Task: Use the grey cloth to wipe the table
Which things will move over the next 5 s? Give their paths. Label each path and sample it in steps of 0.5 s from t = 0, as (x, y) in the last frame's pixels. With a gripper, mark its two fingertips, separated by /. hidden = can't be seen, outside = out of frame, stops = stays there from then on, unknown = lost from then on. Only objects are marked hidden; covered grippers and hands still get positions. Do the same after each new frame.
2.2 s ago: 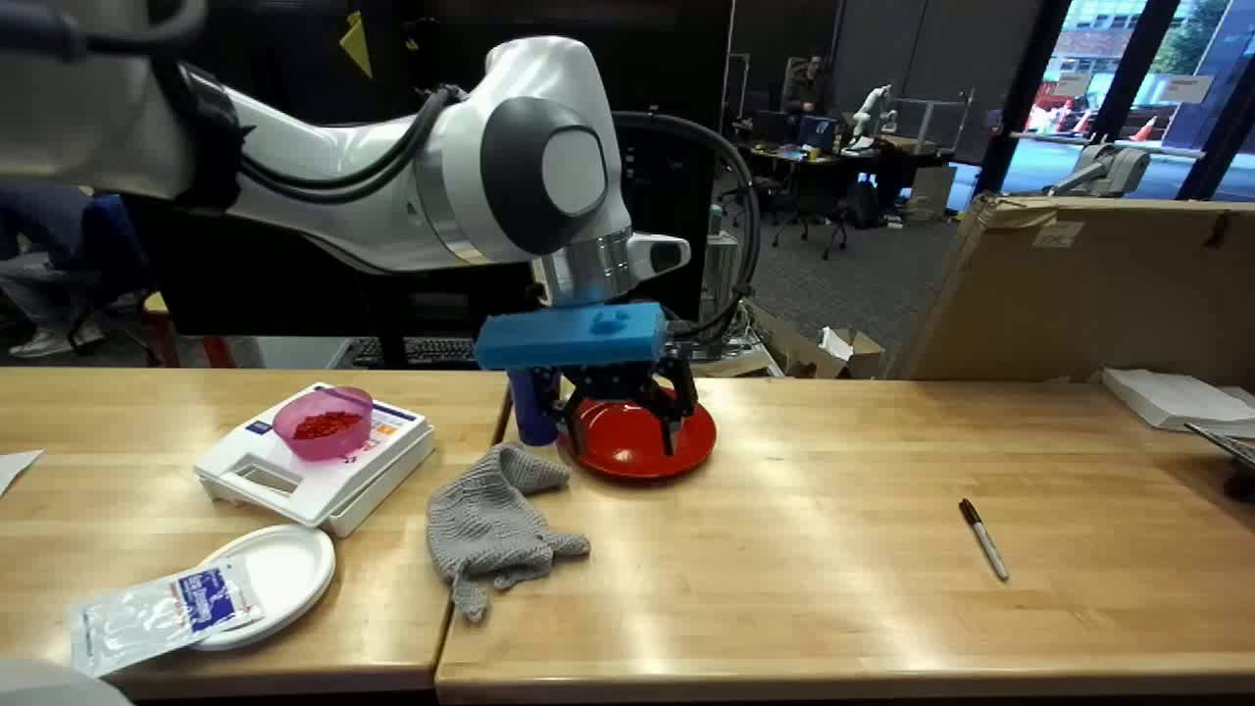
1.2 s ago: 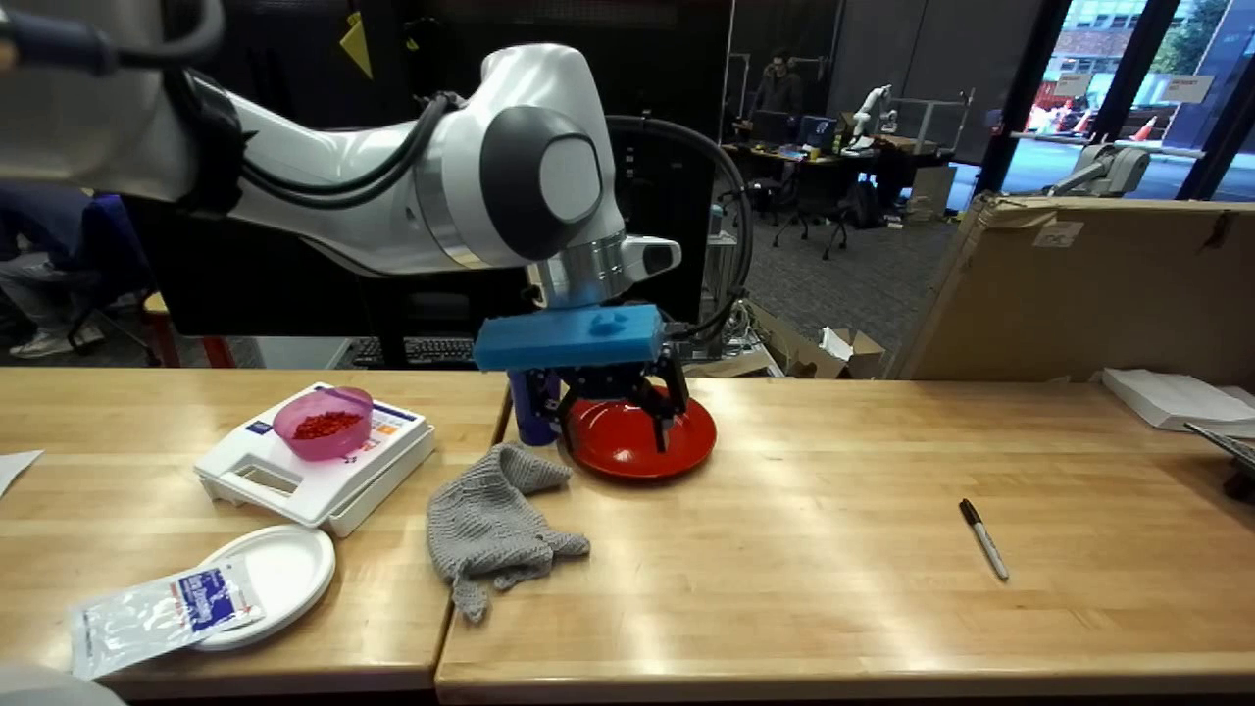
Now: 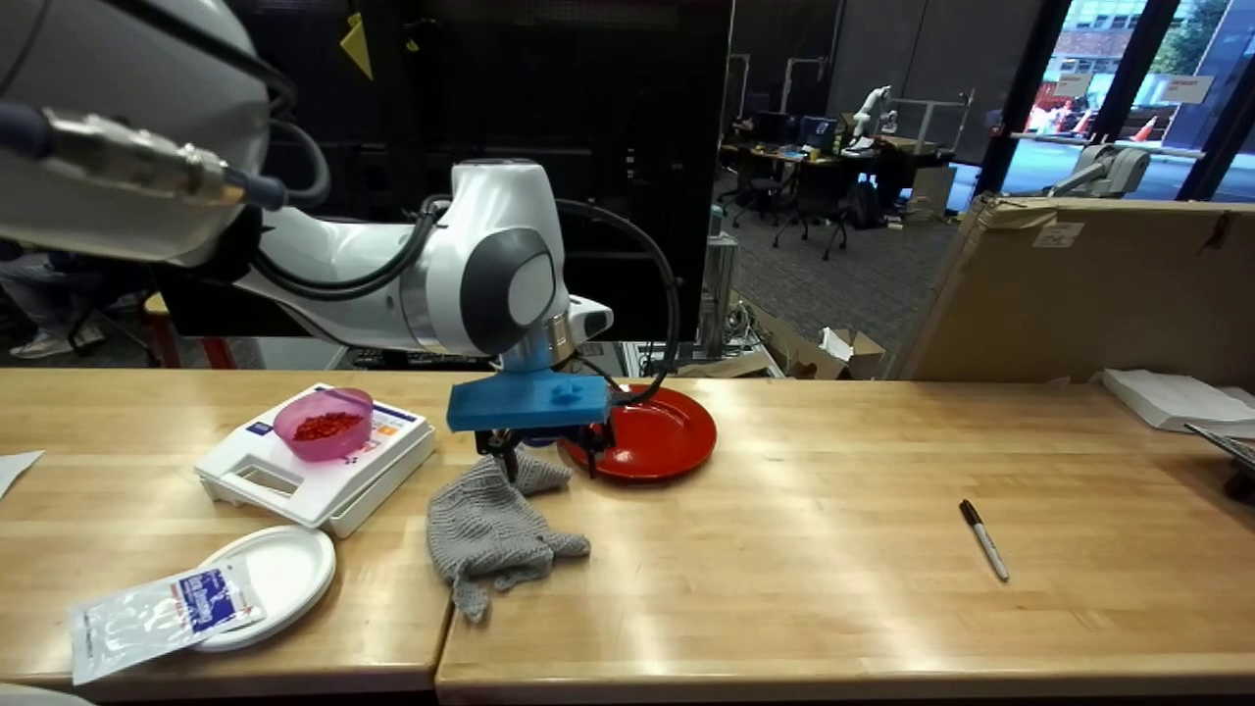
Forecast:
gripper: (591, 474)/(519, 478) (556, 486)/(485, 484) (536, 465)/(468, 459) (499, 383)/(429, 376) (495, 379)/(426, 372) (494, 402)/(426, 395) (501, 420)/(434, 414) (501, 440)/(435, 435) (504, 456)/(438, 453) (507, 463)/(442, 462) (510, 470)/(446, 469)

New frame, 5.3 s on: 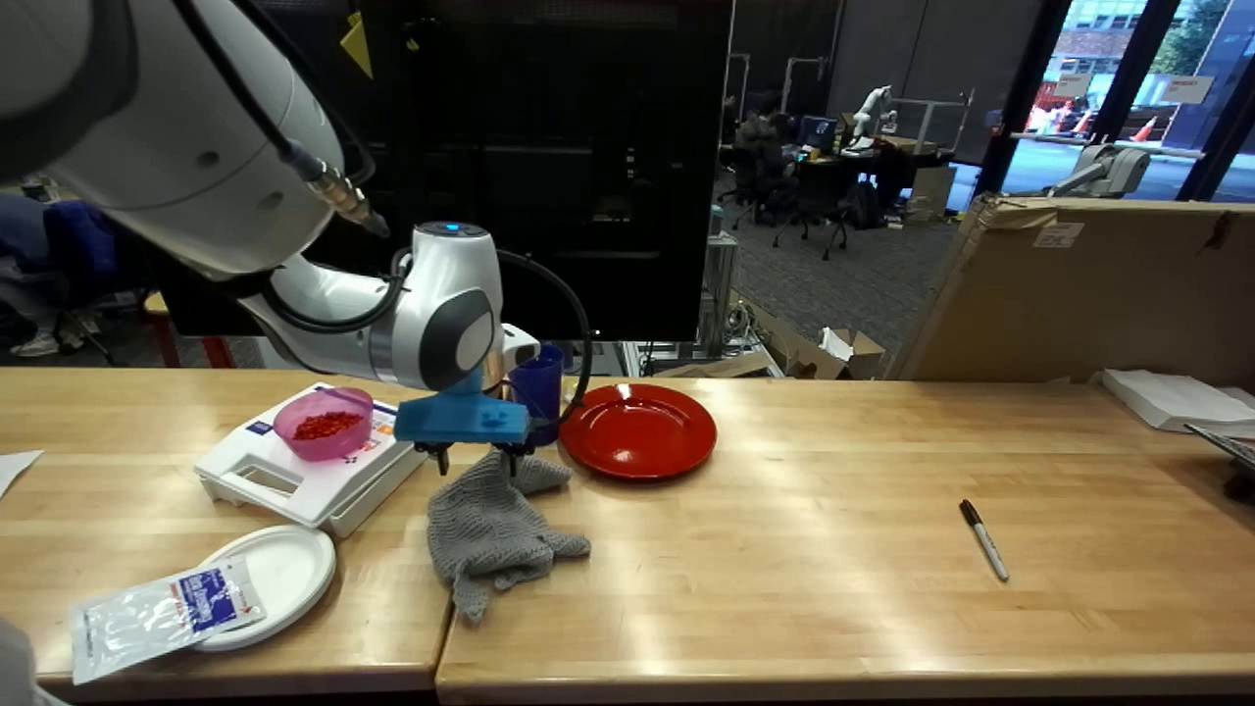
grey knitted cloth: (496, 526) (496, 526) (496, 529) (496, 543) (494, 571) (498, 586) (503, 601) (506, 614) (511, 616) (535, 621) (558, 625)
gripper: (512, 471)/(449, 470) (507, 484)/(454, 483) (489, 492)/(475, 491) (495, 507)/(488, 506) (501, 531)/(495, 530) (504, 556)/(498, 554) (520, 562)/(514, 560) (528, 568)/(522, 566) (544, 579)/(539, 577) (588, 595)/(581, 592) (591, 596)/(585, 593)

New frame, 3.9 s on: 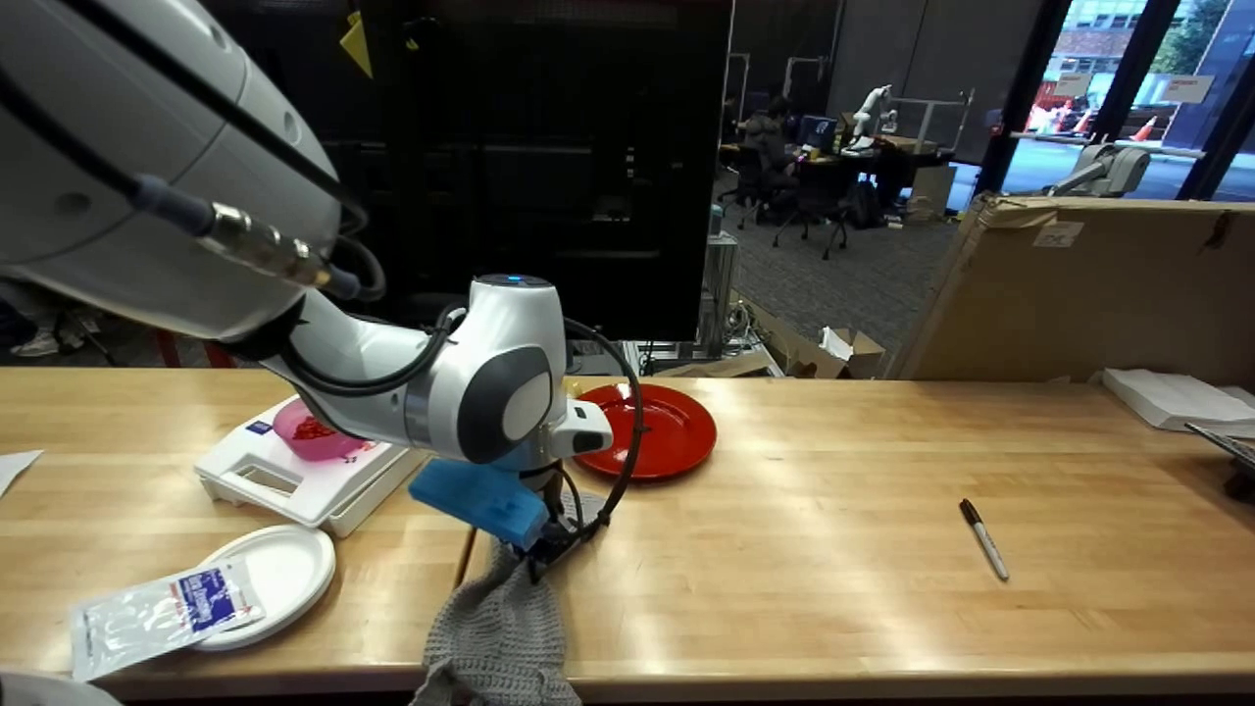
grey knitted cloth: (508, 616) (531, 620) (555, 625) (581, 625) (613, 616) (644, 607) (678, 605) (717, 611) (755, 617) (761, 612) (745, 598)
gripper: (538, 577)/(533, 574) (585, 594)/(579, 591) (590, 596)/(584, 593) (617, 586)/(611, 583) (664, 552)/(658, 549) (669, 547)/(663, 545) (680, 549)/(674, 547) (727, 553)/(721, 550) (779, 575)/(772, 571) (797, 586)/(790, 583) (739, 555)/(733, 553)

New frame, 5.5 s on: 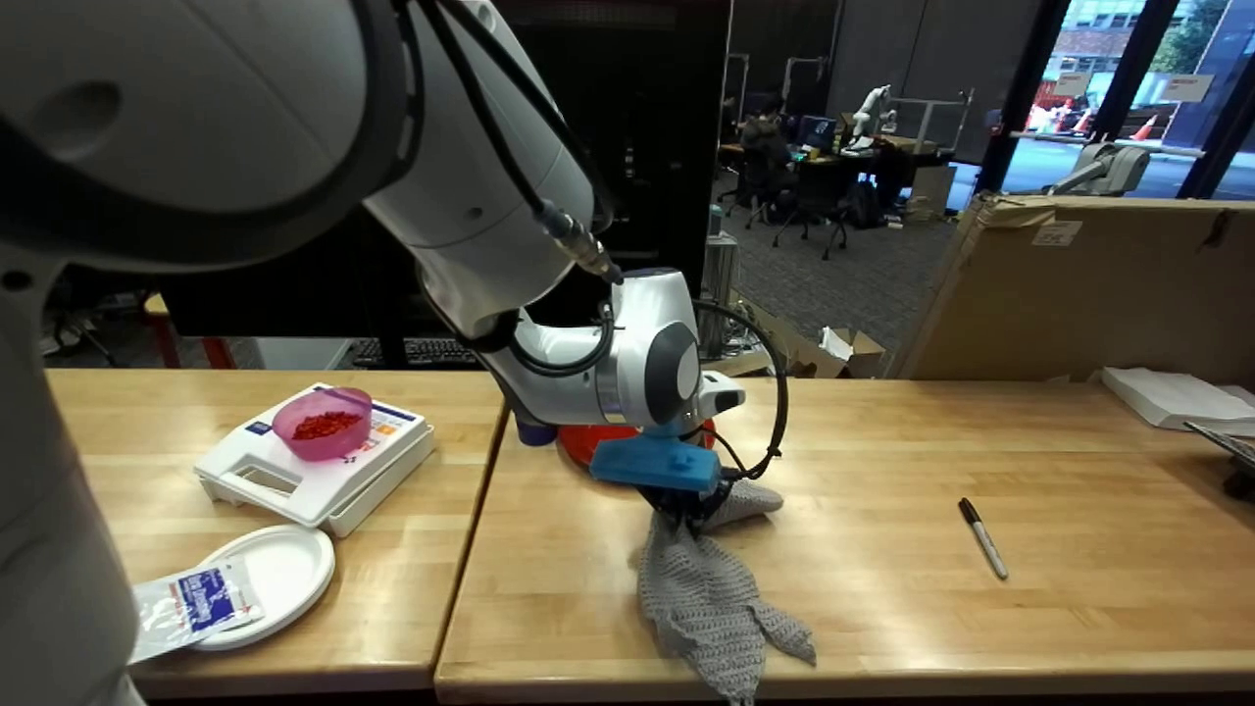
grey knitted cloth: (710, 584) (677, 592) (654, 594) (634, 592) (580, 596) (518, 604) (471, 604) (447, 606) (437, 608) (450, 606) (500, 609)
gripper: (693, 536)/(687, 535) (663, 550)/(657, 548) (644, 550)/(637, 549) (623, 549)/(616, 549) (572, 552)/(566, 551) (511, 563)/(504, 563) (464, 571)/(458, 571) (437, 576)/(430, 577) (430, 577)/(423, 578) (460, 566)/(454, 566) (537, 562)/(532, 561)

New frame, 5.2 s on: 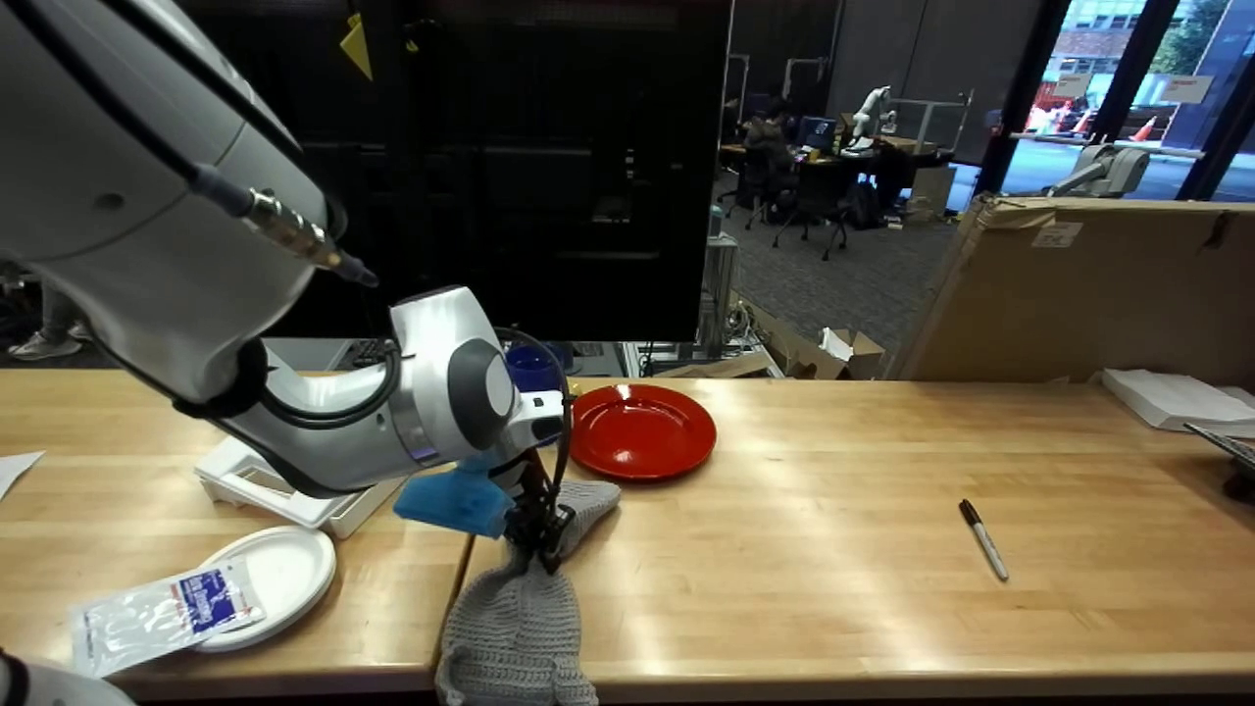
grey knitted cloth: (522, 610) (584, 623) (626, 628) (673, 625) (721, 615) (747, 607) (704, 591) (647, 579) (594, 575) (553, 563) (533, 555)
gripper: (555, 565)/(549, 564) (619, 590)/(614, 588) (663, 608)/(657, 605) (700, 597)/(694, 593) (740, 574)/(734, 571) (765, 562)/(759, 559) (710, 543)/(704, 541) (639, 538)/(633, 536) (584, 537)/(578, 536) (543, 522)/(538, 522) (520, 517)/(514, 517)

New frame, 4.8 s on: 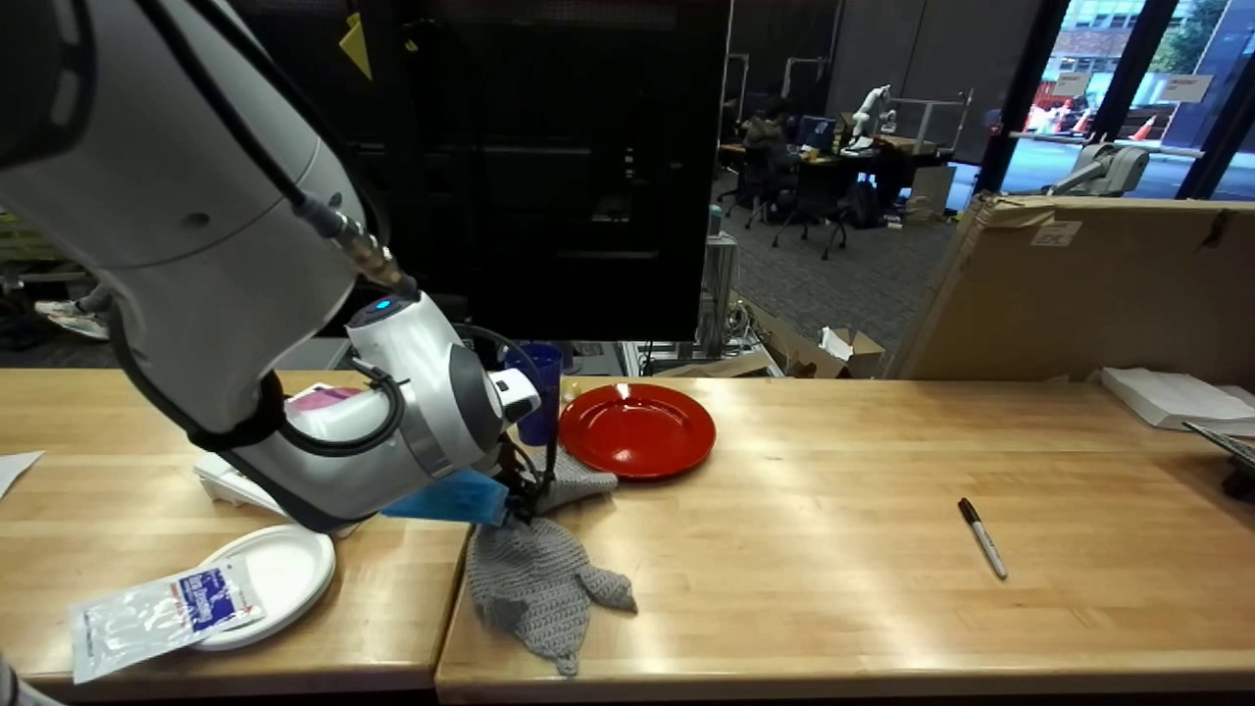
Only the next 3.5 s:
grey knitted cloth: (539, 557) (525, 553) (509, 561) (497, 569) (481, 578) (460, 586) stops
gripper: (529, 519)/(523, 518) (512, 518)/(506, 518) (503, 524)/(498, 523) (500, 529)/(495, 526) (503, 539)/(485, 530) (513, 553)/(469, 533) (525, 555)/(475, 529) unknown

